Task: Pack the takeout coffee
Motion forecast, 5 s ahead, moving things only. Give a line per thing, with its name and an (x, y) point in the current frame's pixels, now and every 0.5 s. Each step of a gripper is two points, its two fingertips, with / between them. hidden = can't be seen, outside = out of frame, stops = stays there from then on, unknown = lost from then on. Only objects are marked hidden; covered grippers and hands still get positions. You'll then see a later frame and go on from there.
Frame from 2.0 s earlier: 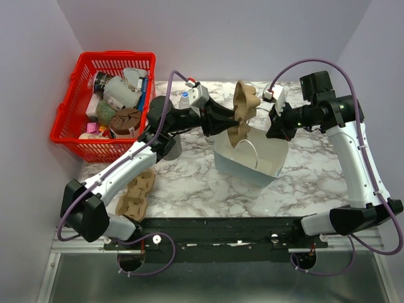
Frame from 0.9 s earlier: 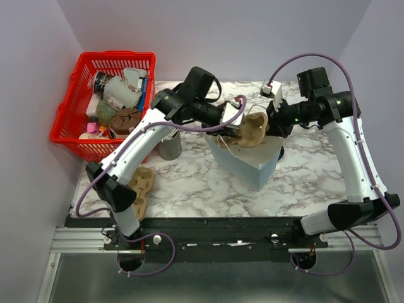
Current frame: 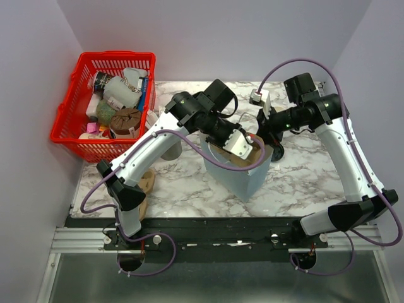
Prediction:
brown cardboard cup carrier: (240, 151) (239, 153) (231, 159) (234, 158) (235, 159) (235, 160) (235, 161) (233, 163) (229, 165) stops
light blue paper bag: (238, 165) (236, 164) (231, 163) (233, 167) (234, 168) (234, 169) (235, 169) (235, 169) (230, 170) stops
robot's left gripper: (234, 140)/(230, 147) (235, 143)/(230, 150) (229, 155)/(226, 161) (237, 150)/(233, 156) (234, 150)/(231, 156) (233, 150)/(229, 155) (234, 151)/(230, 156) (234, 156)/(230, 162) (230, 162)/(226, 167) (227, 161)/(223, 167) (227, 161)/(222, 165)

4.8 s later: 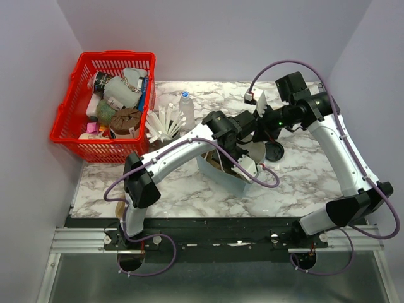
brown cardboard cup carrier: (228, 165) (227, 165) (227, 165) (225, 168) hidden (230, 162) (228, 167) (228, 173) (236, 176) (246, 176) (240, 178)
light blue paper bag: (230, 168) (230, 168) (230, 169) (227, 170) (225, 171) (227, 162) (229, 166) (231, 177) (242, 176) (249, 172) (243, 172)
robot's left gripper: (227, 161)/(223, 166) (227, 161)/(222, 165) (228, 158)/(219, 167) (230, 160)/(222, 171) (236, 154)/(230, 169) (240, 120)/(242, 141) (194, 111)/(207, 130) (188, 116)/(202, 133) (189, 105)/(204, 122) (204, 115)/(214, 134) (222, 122)/(226, 135)
robot's right gripper: (252, 140)/(252, 140) (252, 140)/(252, 140) (252, 140)/(252, 140) (245, 143)/(245, 143) (244, 142)/(244, 142) (244, 135)/(244, 135) (245, 154)/(245, 154) (244, 159)/(244, 159) (259, 147)/(259, 147) (254, 151)/(254, 151) (249, 145)/(249, 145)

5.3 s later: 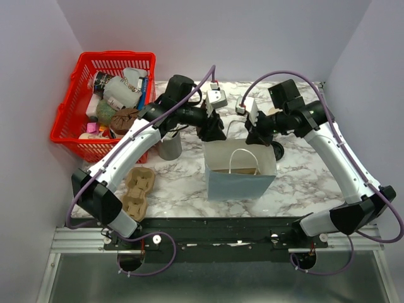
brown cardboard cup carrier: (236, 178) (229, 174) (216, 175) (199, 181) (191, 183) stops
light blue paper bag: (240, 170) (232, 165) (216, 165) (199, 172) (189, 175) stops
robot's left gripper: (224, 128)/(227, 138) (225, 136)/(226, 137) (209, 138)/(209, 138) (188, 148)/(188, 148) (177, 155)/(177, 155) (172, 154)/(173, 161) (174, 155)/(175, 162) (175, 159)/(176, 166) (175, 159)/(176, 167) (174, 161)/(175, 168) (174, 163)/(175, 170)
robot's right gripper: (247, 141)/(247, 141) (241, 137)/(241, 137) (243, 115)/(247, 103) (225, 109)/(230, 98) (219, 110)/(222, 93) (213, 123)/(213, 105) (213, 130)/(209, 112) (213, 132)/(209, 115) (212, 132)/(208, 115) (209, 130)/(206, 113) (207, 130)/(205, 113)

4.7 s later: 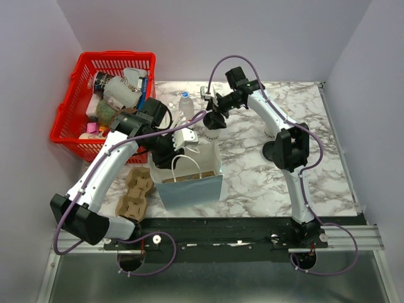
white coffee cup with black lid: (213, 126) (213, 126) (228, 144) (243, 162) (247, 166) stops
robot's left gripper: (174, 161)/(175, 169) (174, 163)/(175, 171) (173, 164)/(174, 172) (174, 165)/(175, 172) (179, 157)/(182, 169) (182, 154)/(185, 166) (182, 155)/(185, 167) (181, 158)/(185, 170) stops
robot's right gripper: (208, 129)/(206, 112) (208, 130)/(206, 113) (217, 135)/(217, 118) (235, 164)/(237, 146) (242, 171)/(245, 149) (238, 154)/(245, 134) (250, 171)/(246, 149) (241, 158)/(248, 141) (242, 158)/(254, 144) (241, 163)/(253, 150) (241, 165)/(253, 151)

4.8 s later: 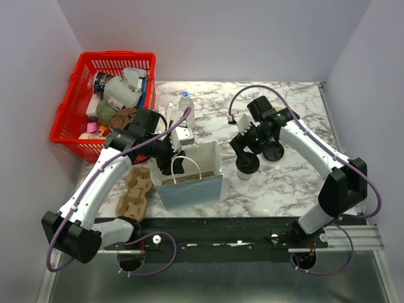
brown cardboard cup carrier: (189, 185) (189, 185) (189, 185) (189, 185) (189, 185) (189, 185) (189, 185) (189, 185) (208, 164) (216, 154) (216, 148)
light blue paper bag: (187, 175) (187, 175) (187, 175) (187, 175) (187, 175) (187, 175) (187, 175) (187, 175) (209, 158) (220, 149) (219, 144)
white coffee cup with black lid: (247, 166) (247, 166) (247, 166) (247, 166) (247, 166) (248, 153) (238, 115) (235, 110) (242, 117) (247, 123) (252, 127)
robot's left gripper: (181, 160)/(185, 172) (181, 160)/(185, 172) (181, 160)/(185, 173) (181, 161)/(185, 173) (181, 158)/(185, 172) (181, 147)/(186, 163) (172, 141)/(178, 154) (183, 153)/(183, 153) (201, 130)/(201, 130) (214, 126)/(214, 126) (214, 123)/(214, 123)
robot's right gripper: (240, 165)/(252, 151) (241, 167)/(253, 153) (242, 168)/(254, 154) (243, 169)/(253, 154) (243, 169)/(253, 154) (245, 160)/(255, 144) (239, 120)/(250, 101) (248, 121)/(255, 94) (258, 132)/(265, 102) (256, 136)/(262, 109) (260, 139)/(267, 111)

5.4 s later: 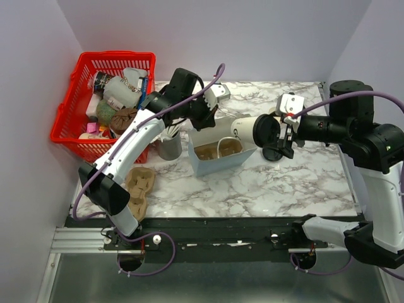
brown cardboard cup carrier: (218, 151) (218, 155) (218, 150) (218, 149) (216, 156) (217, 156) (222, 156) (226, 155) stops
light blue paper bag: (222, 146) (222, 149) (222, 146) (220, 149) (222, 153) (223, 156) (229, 158) (233, 158) stops
white coffee cup with black lid: (255, 130) (246, 133) (234, 132) (232, 150) (229, 148) hidden hidden hidden hidden hidden hidden
robot's left gripper: (215, 125)/(215, 125) (215, 128)/(215, 128) (217, 125)/(217, 125) (217, 126)/(217, 126) (216, 134)/(216, 134) (216, 136)/(217, 138) (201, 137)/(205, 144) (209, 143)/(209, 145) stops
robot's right gripper: (264, 144)/(270, 115) (255, 145)/(258, 119) (241, 143)/(242, 118) (237, 167)/(235, 143) (233, 163)/(233, 139) (239, 164)/(238, 141) (249, 169)/(250, 145) (246, 164)/(247, 141) (247, 163)/(247, 140) (240, 162)/(240, 139) (243, 168)/(241, 146)

